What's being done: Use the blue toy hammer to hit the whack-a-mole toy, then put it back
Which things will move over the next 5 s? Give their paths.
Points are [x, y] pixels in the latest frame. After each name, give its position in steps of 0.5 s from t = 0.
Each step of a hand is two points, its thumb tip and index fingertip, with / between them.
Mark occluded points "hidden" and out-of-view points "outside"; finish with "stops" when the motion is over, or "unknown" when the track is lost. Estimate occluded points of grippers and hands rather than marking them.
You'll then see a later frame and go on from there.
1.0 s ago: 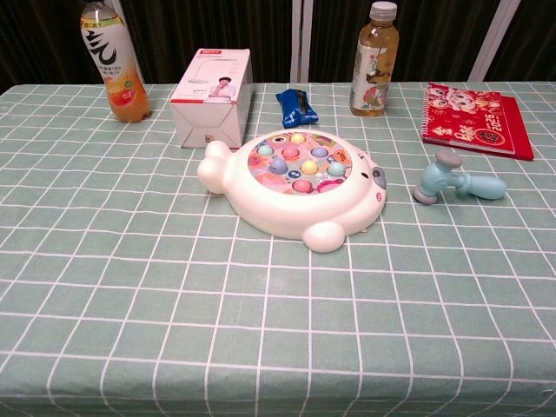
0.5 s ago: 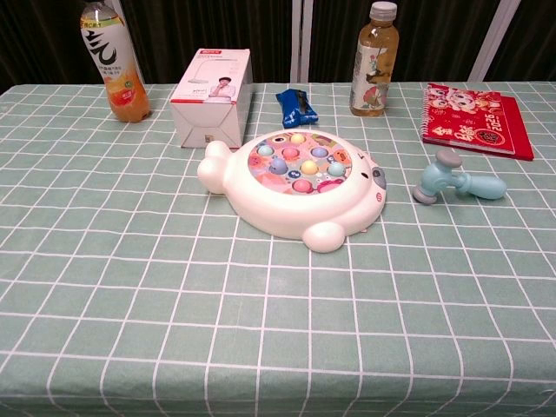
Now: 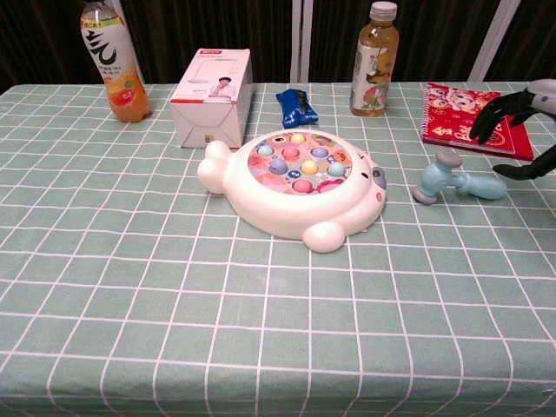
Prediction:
blue toy hammer: [458, 179] [458, 179] [458, 179] [458, 179] [456, 175] [451, 134] [384, 112] [358, 137] [353, 124] [406, 105] [444, 133]
right robot hand: [493, 169]/[480, 143] [461, 188]/[456, 173] [453, 189]/[454, 172] [451, 187]/[453, 172] [449, 183]/[451, 168] [444, 143]/[446, 127] [374, 120]/[373, 104] [349, 144]/[346, 128] [343, 132]/[341, 116] [395, 113]/[393, 96] [434, 139]/[433, 124]

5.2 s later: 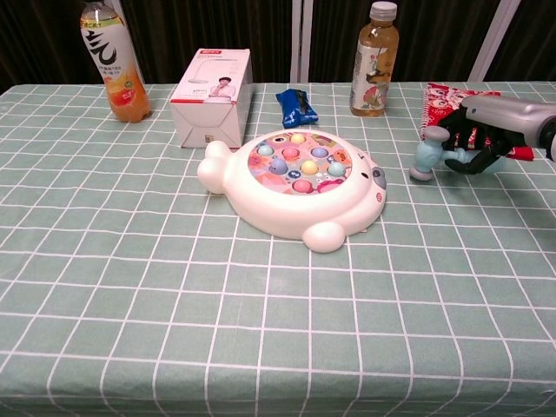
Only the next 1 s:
blue toy hammer: [455, 156] [450, 169] [449, 167]
right robot hand: [446, 162]/[446, 147] [442, 178]/[423, 150] [445, 173]/[421, 143]

